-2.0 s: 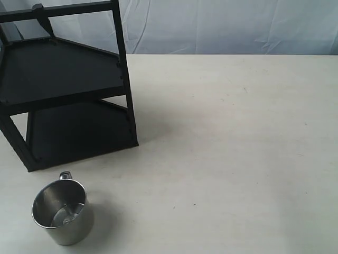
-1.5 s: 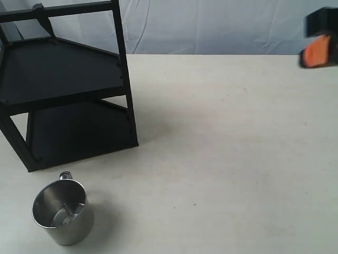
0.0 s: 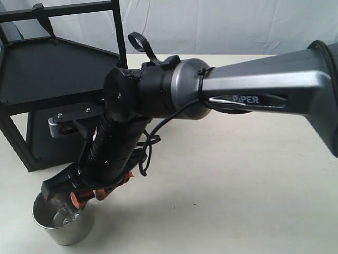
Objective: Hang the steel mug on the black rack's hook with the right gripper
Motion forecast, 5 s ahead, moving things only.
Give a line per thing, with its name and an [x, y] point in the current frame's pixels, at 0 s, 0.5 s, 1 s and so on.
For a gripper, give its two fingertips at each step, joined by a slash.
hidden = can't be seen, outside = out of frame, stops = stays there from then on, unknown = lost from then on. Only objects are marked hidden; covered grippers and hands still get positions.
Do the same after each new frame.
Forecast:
steel mug: [63, 211] [57, 169] [50, 127] [44, 85] [47, 82] [50, 80] [50, 80] [53, 80] [54, 81] stops
robot's right gripper: [74, 206]/[98, 195] [88, 211]/[90, 210] [70, 143]/[72, 142] [68, 82]/[70, 82] [76, 73]/[78, 73] [76, 82]/[78, 82] [75, 86]/[77, 86] [80, 85]/[82, 85] [82, 87]/[83, 87] stops

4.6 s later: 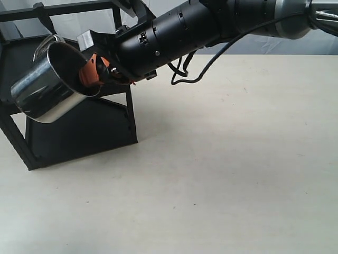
steel mug: [54, 81] [55, 82] [68, 80] [71, 80] stops
robot's right gripper: [83, 88]/[84, 88] [83, 88]/[85, 89] [86, 100]/[100, 101] [84, 105]/[98, 106] [98, 96]/[109, 98] [180, 57]/[180, 57] [254, 131]/[254, 131] outside outside outside outside

